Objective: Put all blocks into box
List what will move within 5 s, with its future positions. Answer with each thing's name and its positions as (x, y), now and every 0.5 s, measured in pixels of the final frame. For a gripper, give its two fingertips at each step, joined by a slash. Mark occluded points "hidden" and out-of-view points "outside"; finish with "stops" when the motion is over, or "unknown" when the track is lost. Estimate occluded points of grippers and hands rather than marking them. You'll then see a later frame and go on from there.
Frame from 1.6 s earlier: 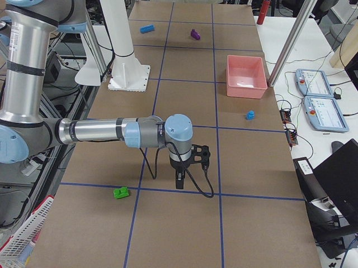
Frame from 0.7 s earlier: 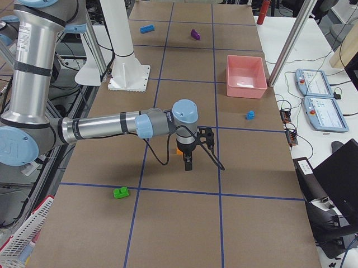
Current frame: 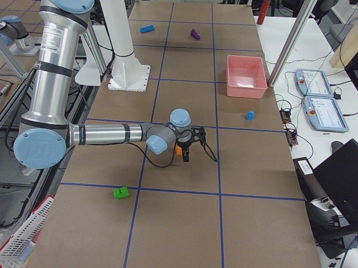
orange block: (182, 150) (182, 150) (182, 150) (184, 148) (194, 134) (210, 114) (229, 91) (245, 71) (244, 80) (243, 86) (243, 86)
robot's right gripper: (186, 145)/(187, 160) (184, 143)/(185, 158) (182, 145)/(183, 158) (182, 146)/(183, 151) (190, 134)/(190, 139) (211, 107)/(212, 111) (233, 77)/(234, 81) (246, 69)/(246, 73) (246, 77)/(246, 80) (244, 74)/(245, 82) (246, 67)/(247, 76)

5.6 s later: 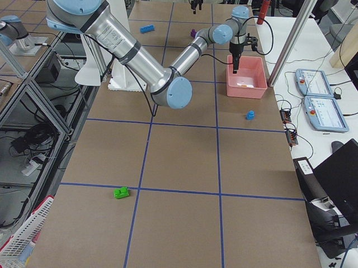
purple block: (195, 35) (195, 35) (195, 35) (195, 34) (196, 34) (197, 34) (208, 33) (227, 39) (245, 44) (245, 56) (245, 69)
robot's left gripper: (199, 9)/(194, 13) (196, 20)/(190, 24) (197, 27)/(190, 30) (195, 30)/(190, 33) (194, 32)/(190, 34) (194, 31)/(192, 33) (203, 31)/(203, 32) (221, 34)/(222, 36) (240, 43)/(241, 46) (242, 54)/(244, 58) (241, 50)/(243, 58)
robot's right gripper: (234, 64)/(235, 74) (215, 85)/(217, 96) (209, 94)/(211, 105) (208, 94)/(211, 106) (208, 95)/(210, 106) (209, 95)/(210, 106) (209, 94)/(211, 105) (211, 95)/(213, 106) (215, 98)/(218, 109) (216, 98)/(218, 109) (218, 99)/(221, 110)

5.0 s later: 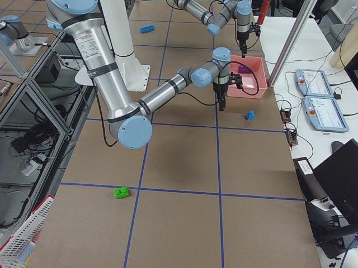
small blue block: (250, 115) (250, 115) (250, 115) (252, 114) (256, 110) (258, 94) (256, 67) (243, 65) (239, 71) (237, 74) (236, 76)
robot's left gripper: (241, 49)/(242, 57) (223, 32)/(222, 39) (210, 24)/(208, 30) stops
robot's right gripper: (219, 99)/(222, 110) (236, 101)/(239, 112) (247, 105)/(250, 115) (248, 108)/(251, 118) (249, 113)/(251, 117) (261, 91)/(261, 95) (255, 61)/(255, 65) (243, 63)/(243, 66) (238, 71)/(238, 74) (236, 72)/(236, 75) (239, 65)/(239, 73)

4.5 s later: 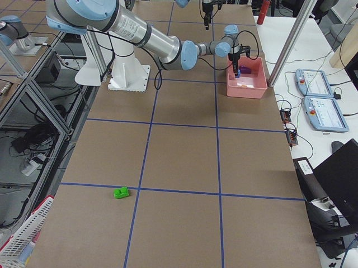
robot's left gripper: (209, 23)/(207, 30) (209, 23)/(207, 29) (203, 20)/(201, 26) (196, 17)/(195, 24) (184, 15)/(184, 21) (168, 17)/(169, 23) (158, 19)/(158, 25) (153, 21)/(152, 27) (147, 23)/(146, 29) (144, 26)/(144, 29) (143, 26)/(142, 28)
robot's right gripper: (236, 72)/(236, 75) (238, 66)/(238, 74) (240, 51)/(241, 59) (226, 58)/(227, 67) (206, 74)/(208, 84) (189, 87)/(190, 99) (174, 98)/(175, 110) (167, 102)/(168, 115) stops

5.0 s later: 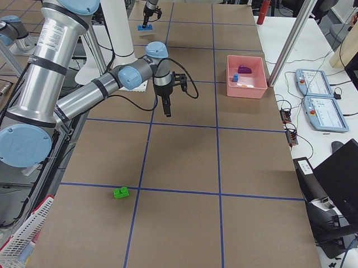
small blue block: (235, 78) (235, 78) (235, 78) (235, 78) (235, 78) (235, 78) (235, 78) (232, 73) (230, 71) stops
long blue block: (145, 27) (158, 28) (172, 30) (189, 33) (211, 40) (232, 48) (241, 57) (240, 73) (239, 81) stops
robot's left gripper: (143, 26)/(142, 28) (149, 26)/(149, 27) (166, 28)/(166, 29) (185, 32)/(186, 32) (206, 37)/(208, 38) (228, 48)/(230, 50) (238, 57)/(240, 59) (241, 63)/(244, 66) (236, 65)/(241, 71) (227, 52)/(229, 60) (210, 28)/(208, 36)
robot's right gripper: (168, 103)/(169, 116) (169, 109)/(171, 122) (172, 123)/(175, 137) (169, 135)/(172, 150) (166, 140)/(168, 156) (166, 141)/(168, 156) (166, 140)/(168, 156) (166, 140)/(168, 156) (161, 144)/(163, 159) (146, 157)/(148, 174) (135, 174)/(136, 192)

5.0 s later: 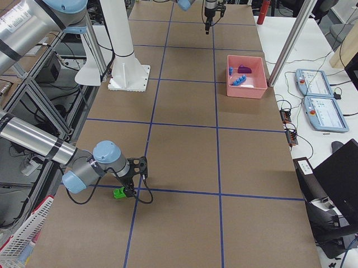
green block: (121, 193) (121, 193) (121, 193) (121, 193) (121, 193) (121, 193) (121, 188) (122, 182) (140, 164) (174, 135) (202, 107)
robot's left gripper: (209, 27)/(207, 34) (207, 10)/(204, 16) outside outside outside outside outside stops
robot's right gripper: (135, 174)/(135, 192) (133, 176)/(132, 194) (131, 179)/(131, 196) (126, 179)/(127, 195) (121, 182)/(124, 198) (120, 188)/(122, 198) (120, 190)/(121, 197) (119, 182)/(120, 189) (134, 164)/(135, 170) (170, 134)/(171, 140) (206, 101)/(207, 106)

